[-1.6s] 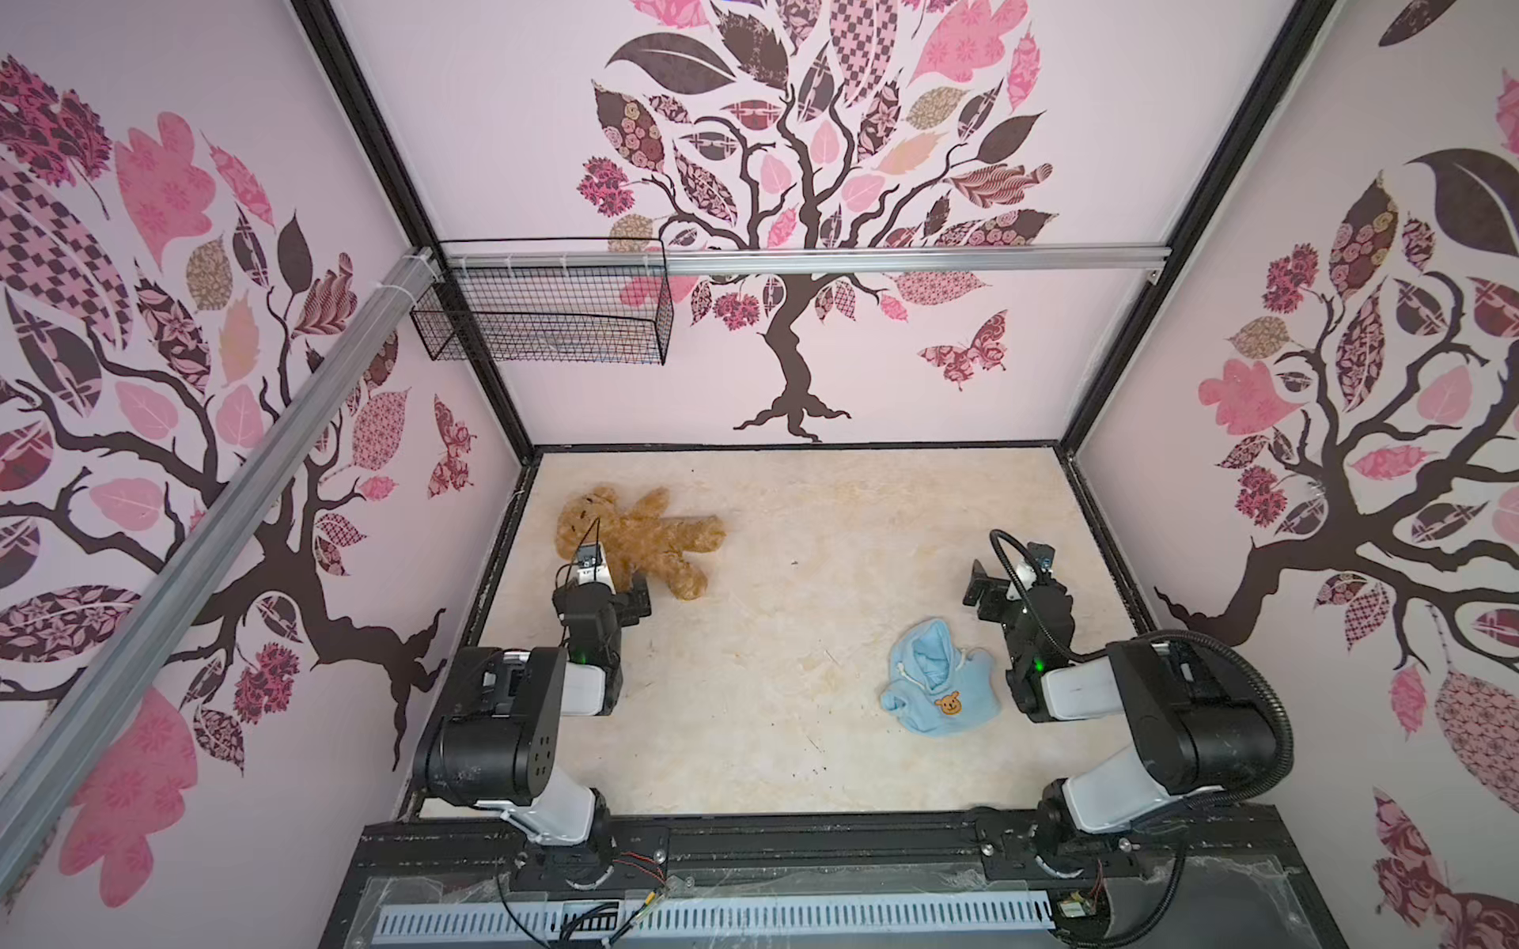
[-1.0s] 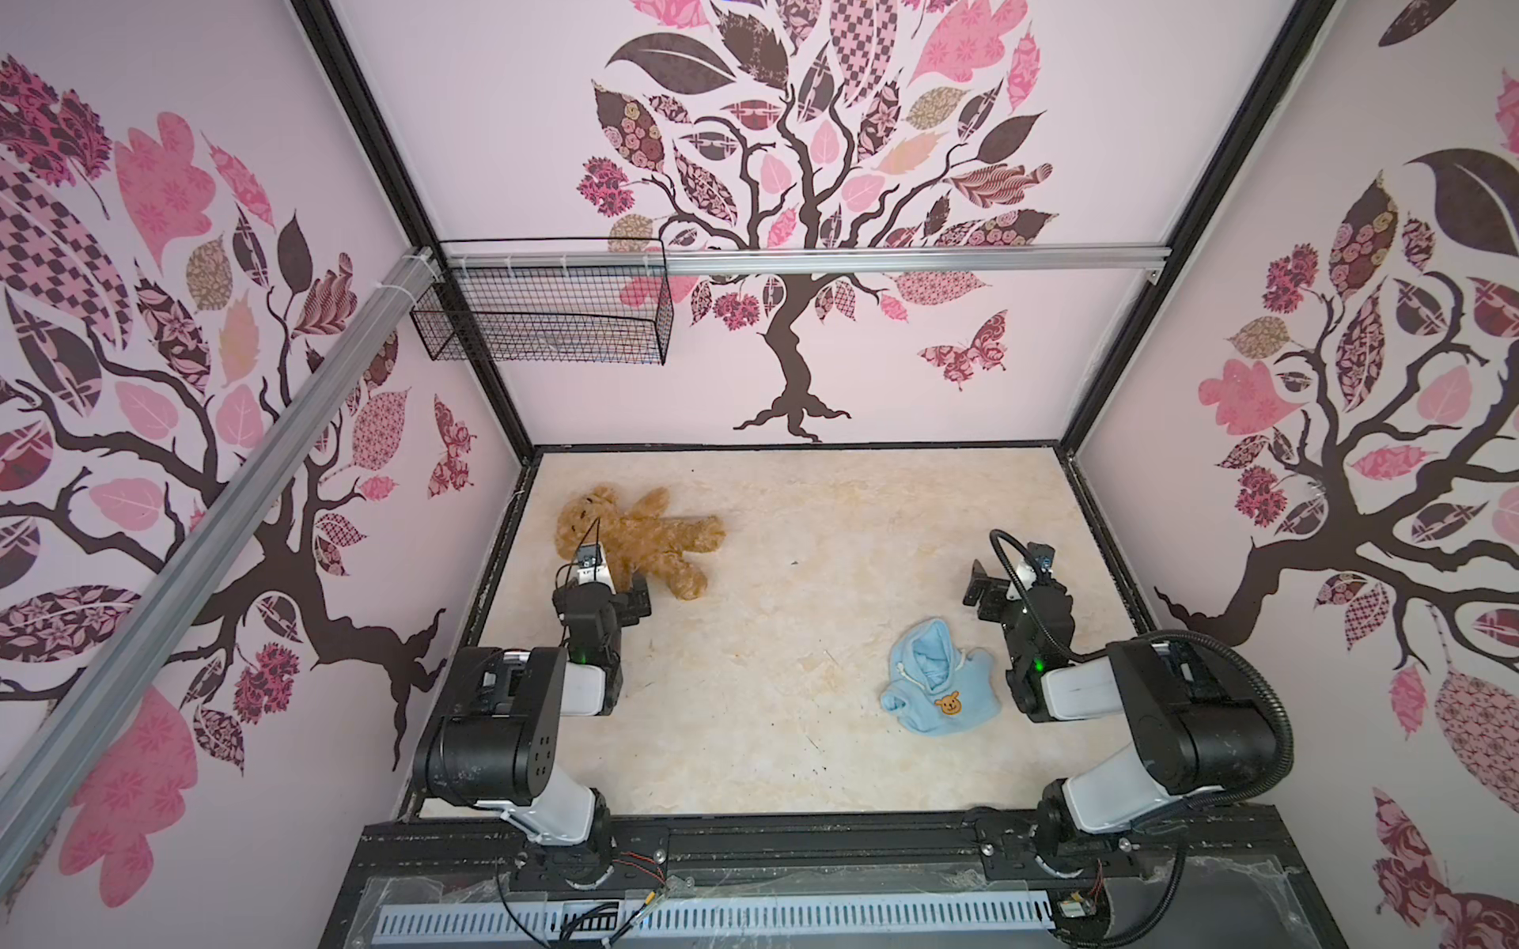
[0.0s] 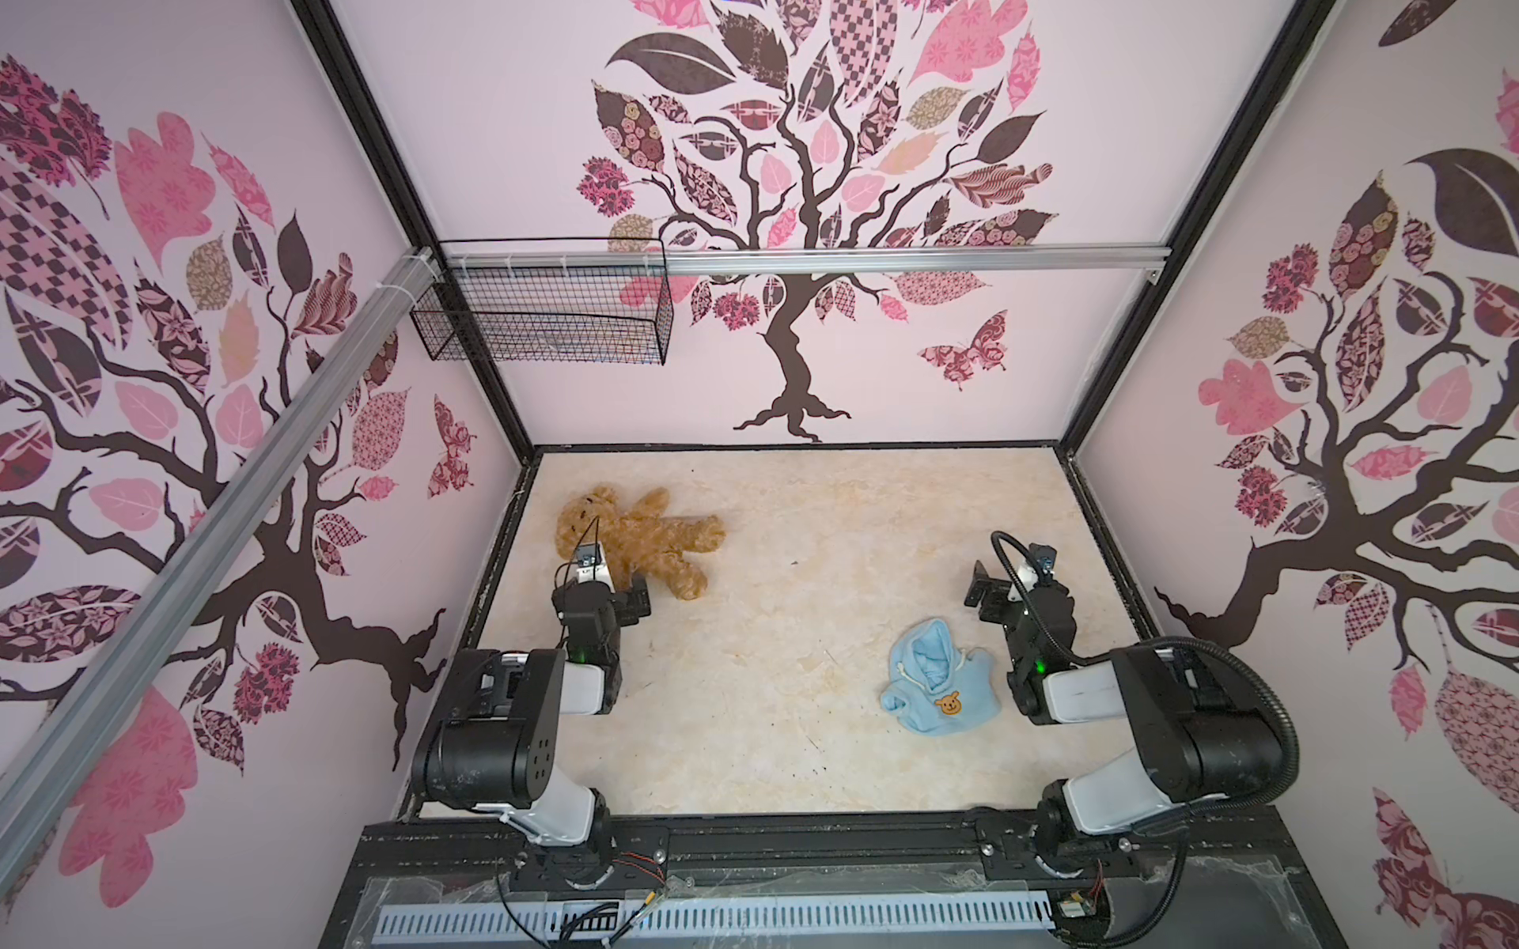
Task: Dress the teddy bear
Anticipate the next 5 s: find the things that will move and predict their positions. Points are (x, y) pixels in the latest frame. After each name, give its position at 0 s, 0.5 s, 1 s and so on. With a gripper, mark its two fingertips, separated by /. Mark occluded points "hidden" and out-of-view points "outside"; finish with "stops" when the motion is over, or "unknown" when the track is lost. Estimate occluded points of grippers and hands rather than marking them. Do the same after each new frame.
brown teddy bear: (636, 534) (636, 534) (636, 534) (636, 534) (636, 534) (636, 534) (718, 583) (754, 601) (782, 614) (789, 609) (827, 557)
robot's left gripper: (576, 579)/(632, 570) (598, 556)/(652, 539) (681, 597)/(727, 582) (682, 609)/(730, 595) (660, 588)/(710, 568) (655, 572)/(692, 551) (753, 626)/(766, 625) (737, 640)/(783, 643) (720, 600)/(761, 587) (757, 609)/(781, 598) (713, 568)/(746, 556)
robot's right gripper: (979, 563)/(1036, 572) (991, 519)/(1041, 542) (890, 605)/(933, 608) (892, 641)/(922, 643) (885, 643)/(909, 644) (881, 643)/(913, 644) (887, 616)/(929, 615) (844, 590)/(879, 590) (797, 593)/(832, 597) (789, 600)/(799, 601) (836, 549)/(839, 545)

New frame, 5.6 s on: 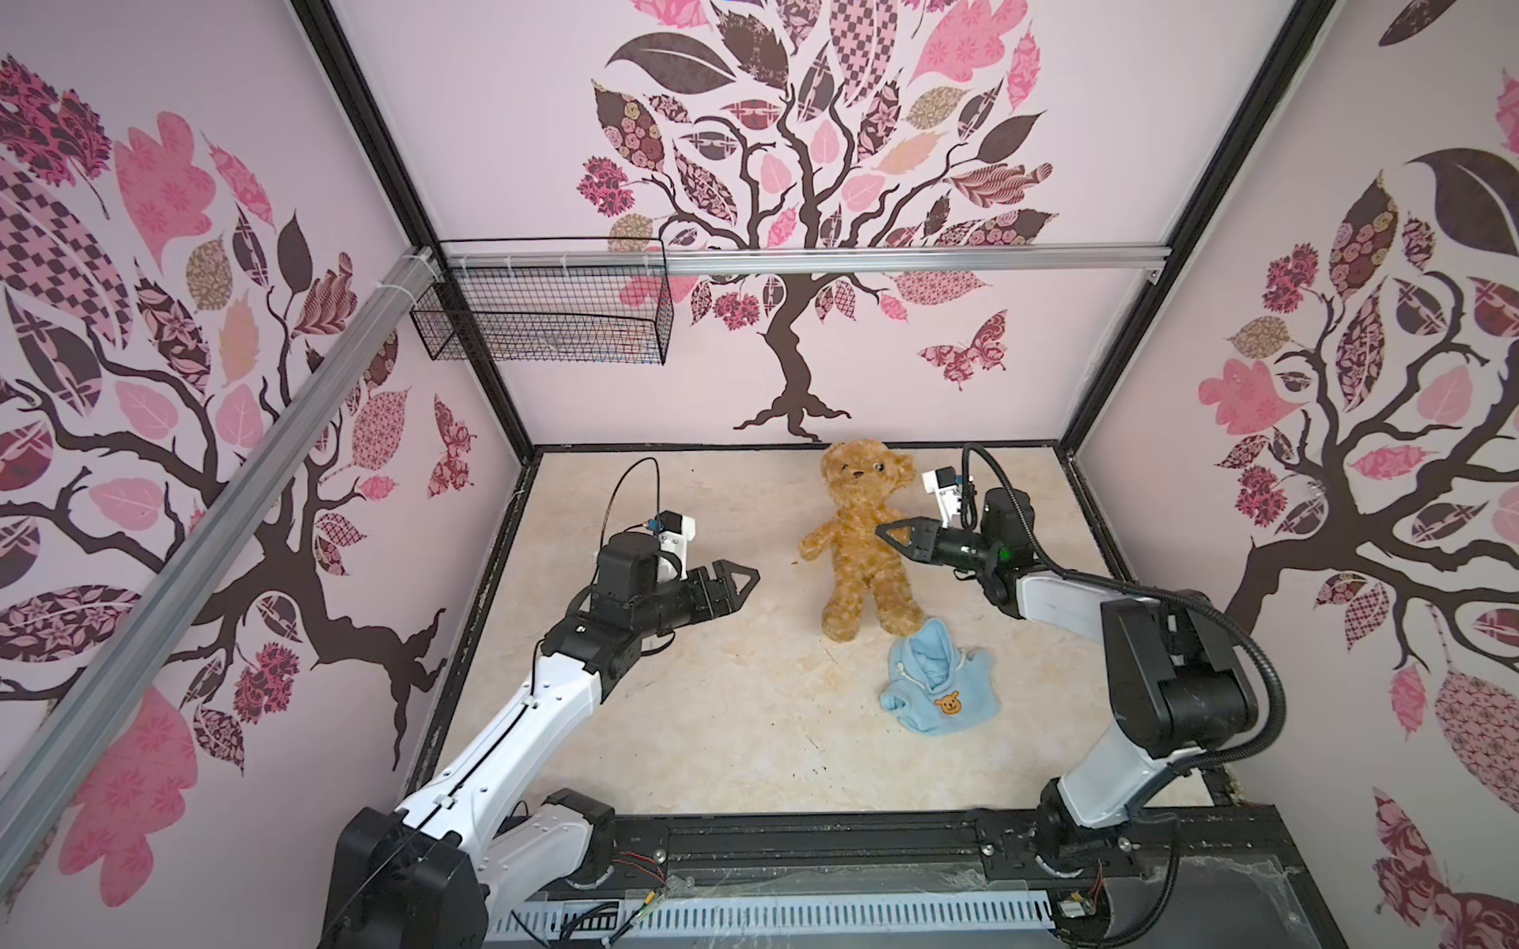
brown teddy bear: (864, 534) (894, 541) stops
light blue hoodie: (938, 681) (938, 681) (938, 681) (938, 681) (934, 682) (881, 681) (746, 629) (731, 618) stops
robot's left gripper: (721, 587)/(757, 576) (738, 598)/(776, 590) (774, 623)/(819, 626) (861, 665)/(903, 683) (906, 644)/(923, 651) (854, 653)/(855, 653) (702, 601)/(724, 595) (712, 615)/(760, 624) (724, 632)/(765, 660) (727, 638)/(745, 650) (740, 614)/(741, 614)
robot's right gripper: (878, 528)/(880, 529) (903, 533)/(916, 542) (935, 517)/(976, 533) (946, 577)/(991, 594) (949, 585)/(994, 603) (944, 583)/(987, 600) (900, 593)/(937, 602) (886, 603)/(922, 608) (889, 601)/(926, 604) (892, 604)/(929, 607) (862, 630)/(897, 614)

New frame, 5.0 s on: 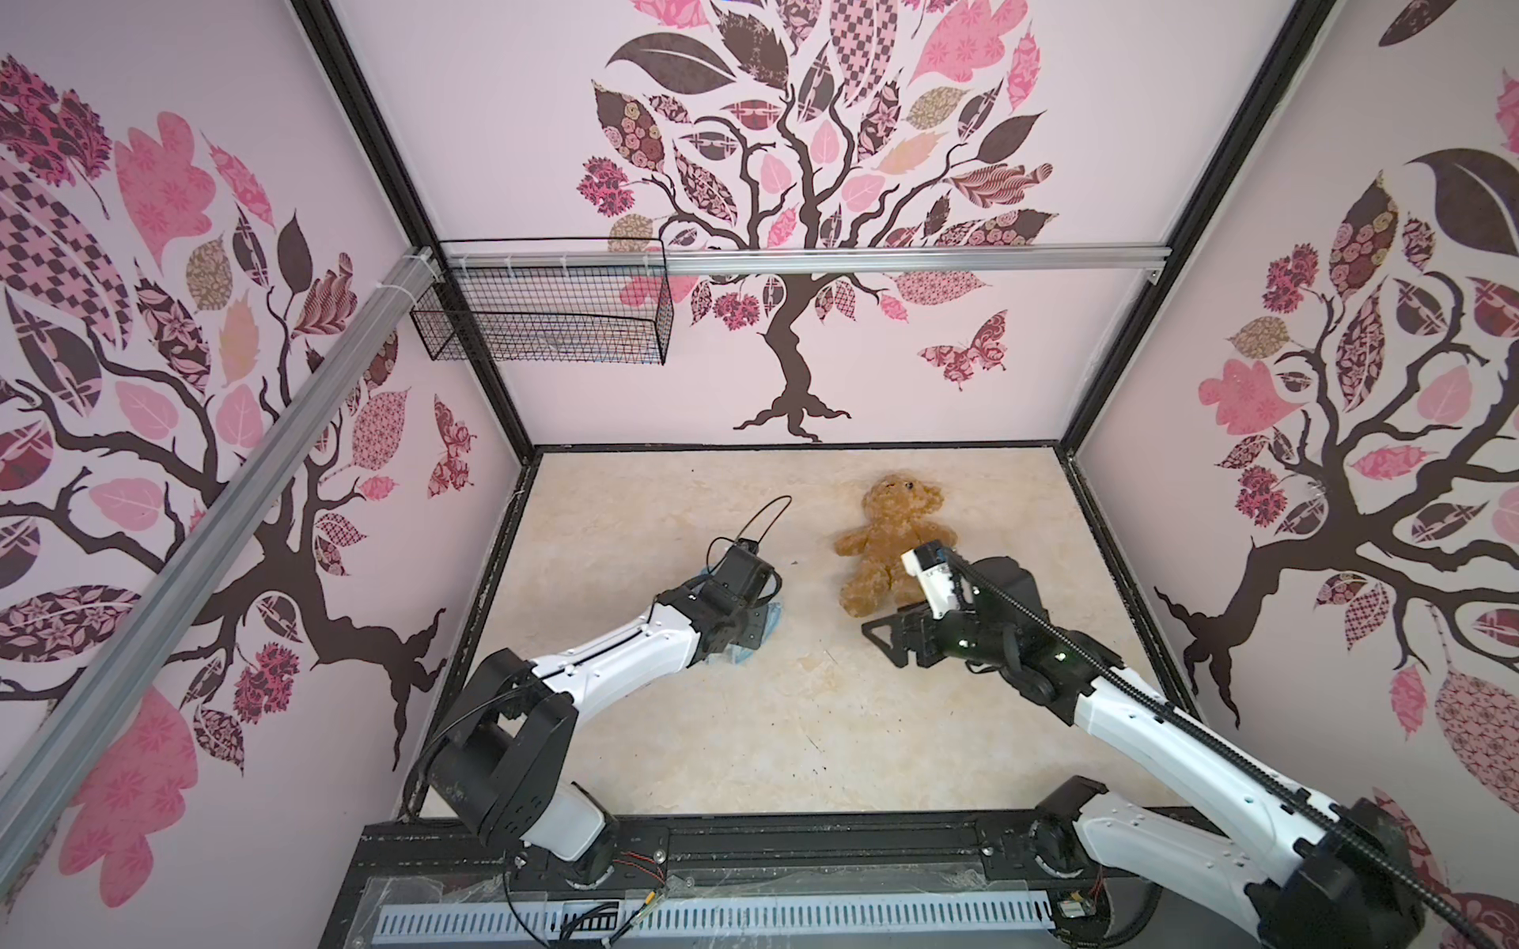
brown teddy bear: (895, 543) (895, 543) (895, 543) (895, 543) (895, 543) (895, 543) (899, 543) (917, 548) (921, 574) (924, 578) (926, 595)
robot's right gripper: (862, 630)/(897, 614) (779, 650)/(812, 629) (765, 611)/(772, 608) (782, 609)/(795, 605) (822, 554)/(854, 547) (875, 490)/(928, 490) (869, 489)/(919, 490) (873, 499)/(915, 501) (876, 518)/(926, 518) (879, 523)/(927, 524) (884, 545)/(907, 548)

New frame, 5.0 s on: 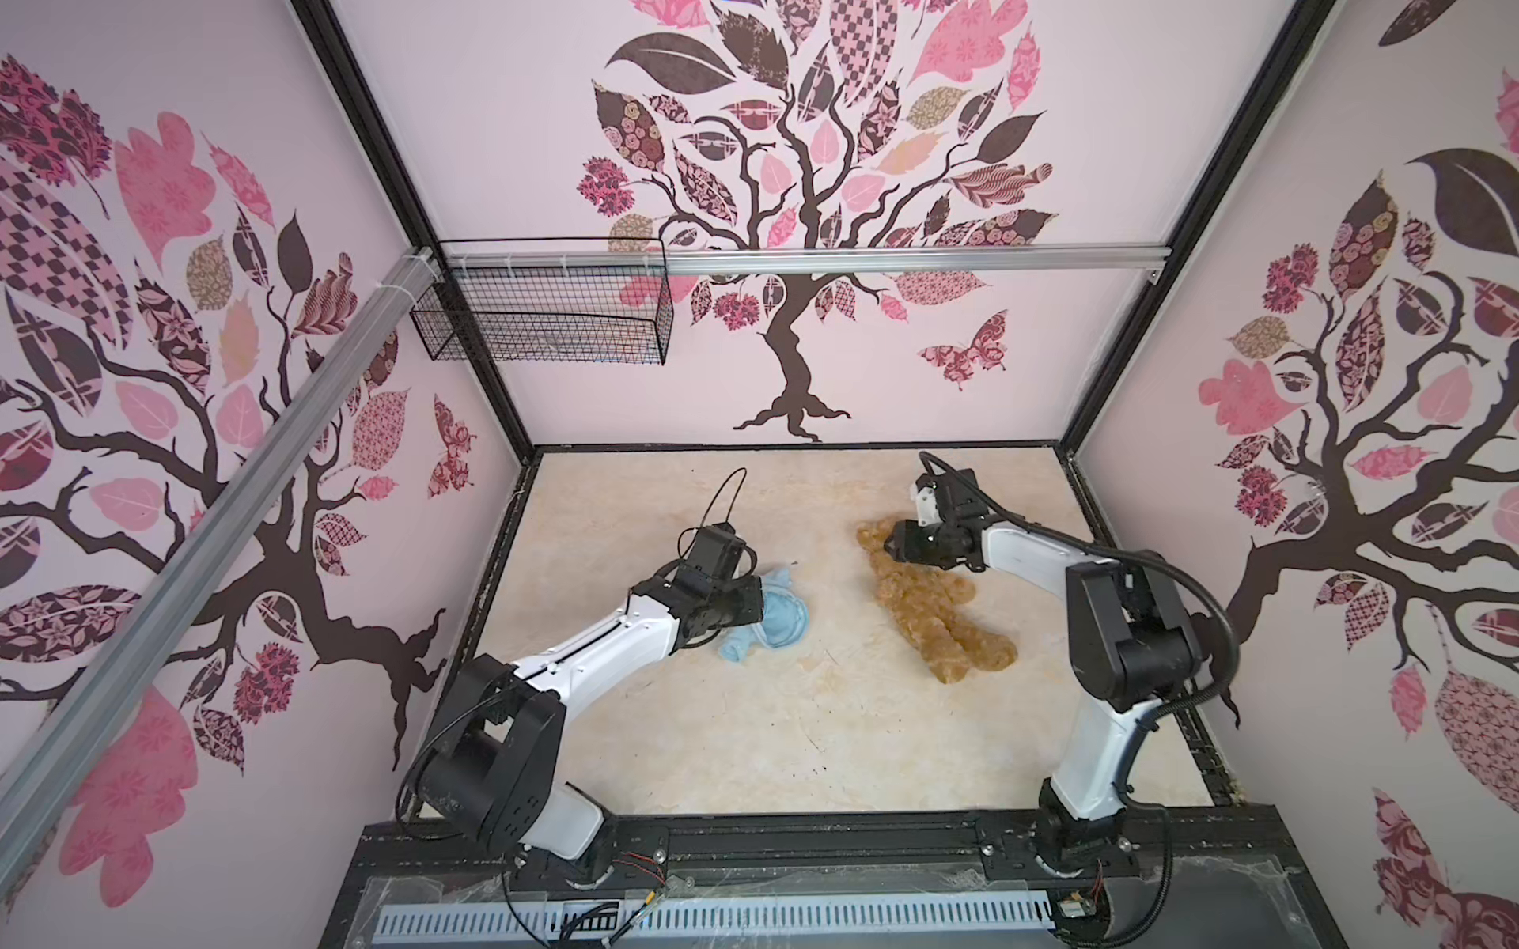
brown teddy bear: (926, 595) (904, 684) (894, 716) (898, 698) (900, 700) (883, 709) (877, 690) (883, 682) (886, 693) (882, 704) (881, 705)
robot's left gripper: (752, 600)/(753, 600) (753, 594)/(755, 594) (755, 604)/(756, 604) (769, 612)/(770, 612) (775, 626)/(776, 626) (775, 621)/(776, 620) (778, 624)/(779, 624) (783, 628)/(784, 628) (796, 620)/(797, 620) stops
robot's right gripper: (884, 545)/(907, 548) (835, 663)/(851, 654) (818, 678)/(829, 670) (827, 639)/(842, 634) (838, 651)/(855, 644) (818, 671)/(827, 666) (818, 649)/(827, 645) (823, 633)/(832, 629) (821, 654)/(830, 648) stops

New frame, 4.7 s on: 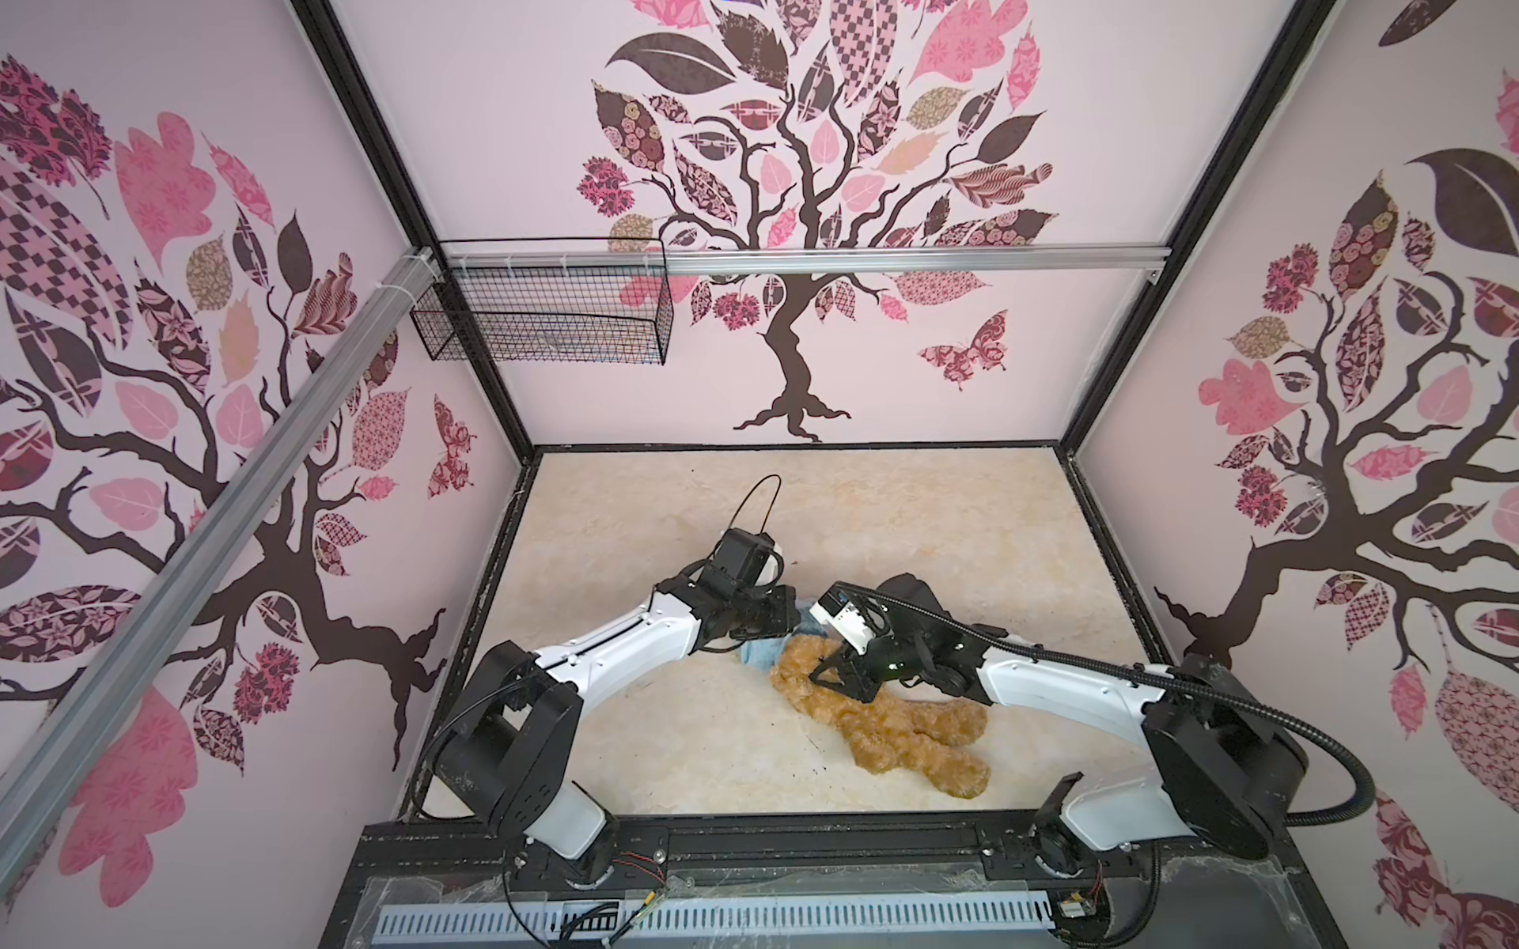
robot's left gripper: (796, 618)/(797, 618) (795, 620)/(796, 620) (800, 626)/(801, 626) (816, 625)/(817, 625) (835, 621)/(846, 620) (818, 609)/(849, 612) (749, 610)/(772, 607) (759, 643)/(774, 639) (786, 638)/(804, 630) (794, 649)/(813, 636) (807, 652)/(819, 645)
robot's right gripper: (810, 679)/(815, 671) (824, 652)/(829, 648) (831, 635)/(838, 632) (819, 653)/(827, 647) stops

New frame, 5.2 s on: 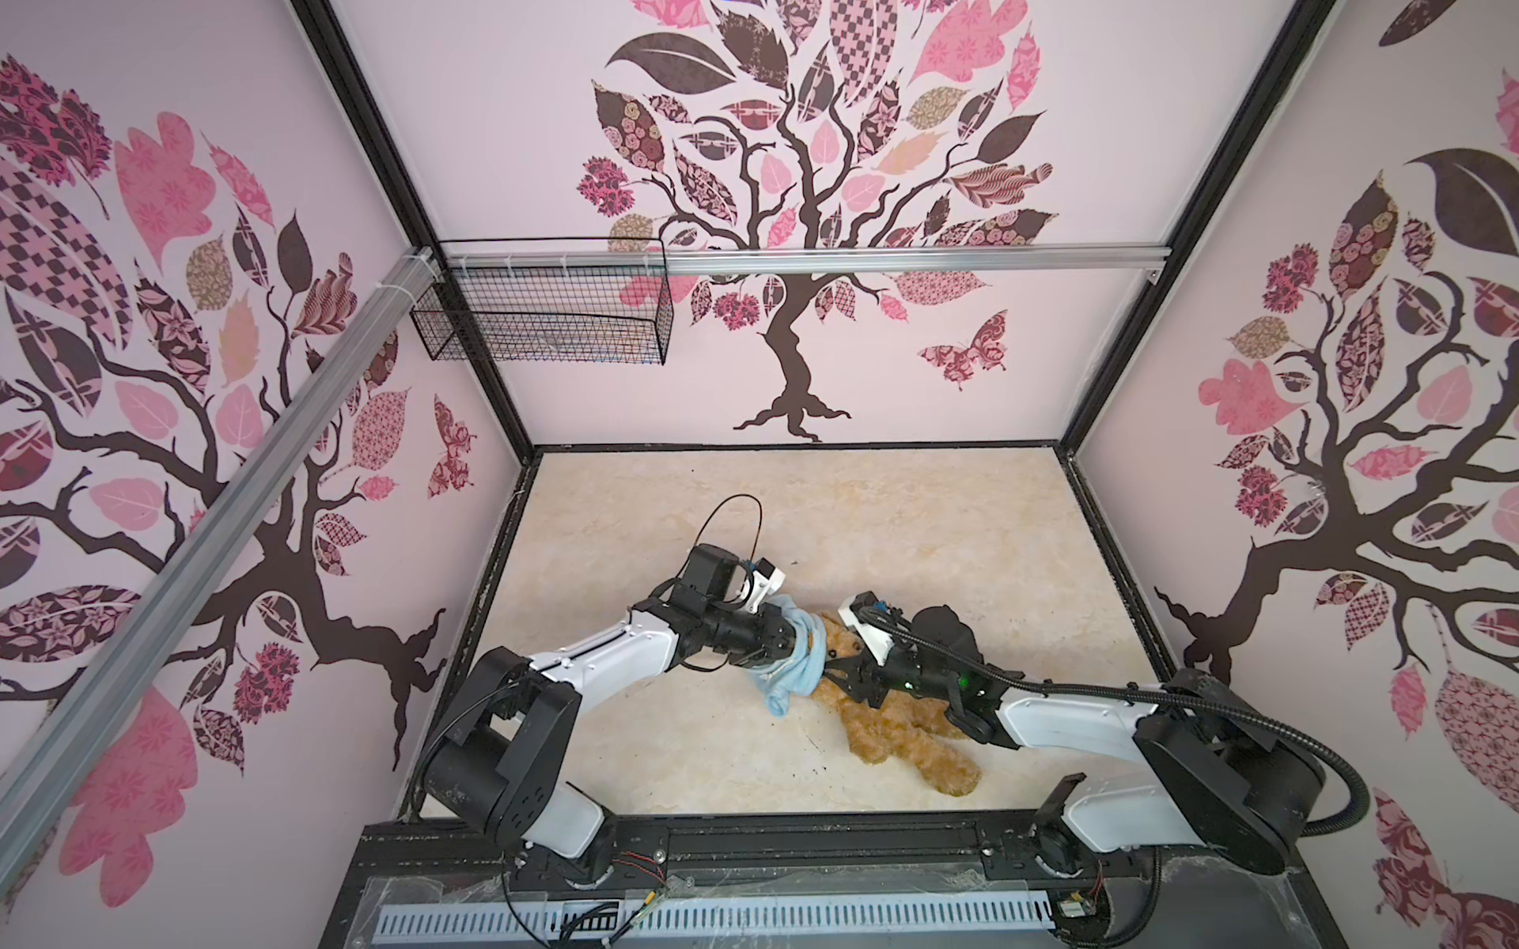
brown teddy bear: (883, 700) (867, 675) (859, 662) (855, 664) (846, 667) (839, 669) (836, 669) (841, 673) (851, 679) (856, 670) (843, 650)
light blue hoodie: (786, 650) (778, 635) (783, 622) (786, 621) (794, 620) (791, 624) (781, 629) (781, 638) (781, 645) (777, 645) (767, 633)
robot's left gripper: (808, 651)/(810, 650) (796, 631)/(797, 631) (801, 621)/(802, 622) (801, 624)/(802, 625) (790, 624)/(791, 625) (768, 620)/(769, 621) (767, 632)/(774, 634) (767, 642)/(788, 642) (772, 647)/(789, 640) (786, 647)/(788, 646) (777, 629)/(778, 628)
robot's right gripper: (817, 666)/(831, 644) (848, 643)/(880, 624) (822, 610)/(830, 608) (809, 605)/(815, 606) (844, 596)/(845, 597) (855, 620)/(856, 620) (820, 631)/(821, 632) (816, 635)/(817, 635) (817, 645)/(818, 645) (815, 623)/(822, 621) (828, 663)/(835, 657)

